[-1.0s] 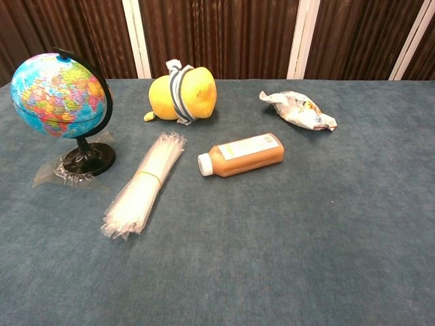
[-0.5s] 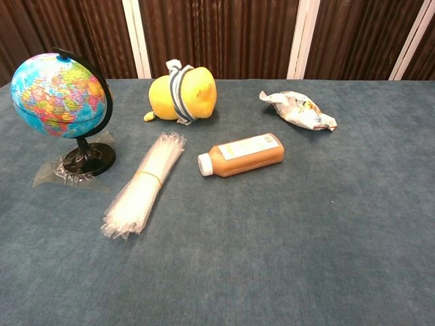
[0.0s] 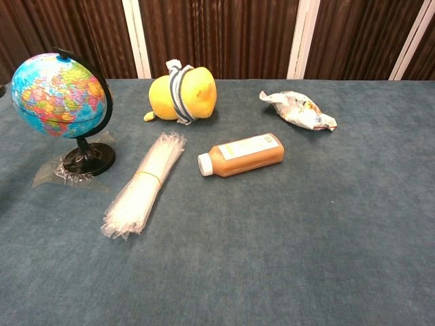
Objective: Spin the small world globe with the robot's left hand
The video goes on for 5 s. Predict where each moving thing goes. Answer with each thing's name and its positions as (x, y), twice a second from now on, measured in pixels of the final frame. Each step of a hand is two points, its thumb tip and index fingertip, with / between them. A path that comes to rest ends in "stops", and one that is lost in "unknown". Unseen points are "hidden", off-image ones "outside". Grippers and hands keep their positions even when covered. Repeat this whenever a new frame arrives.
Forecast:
black robot hand: (4, 90)/(0, 34) (17, 85)/(2, 32) (17, 82)/(3, 34) (16, 79)/(7, 36) (20, 75)/(15, 37) (3, 78)/(4, 40) outside (17, 79)/(1, 20) (27, 86)/(8, 22) (39, 91)/(20, 31) (39, 92)/(20, 36)

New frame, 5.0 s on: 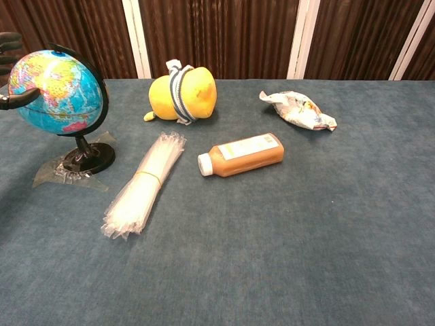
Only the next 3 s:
small world globe on black stand: (63, 103) (70, 102) (75, 100) (73, 103) (77, 103) (69, 105) (66, 106)
black robot hand: (39, 92)/(20, 36) (26, 88)/(7, 36) (26, 83)/(6, 37) (24, 76)/(12, 37) (39, 86)/(30, 45) (27, 84)/(18, 43) outside

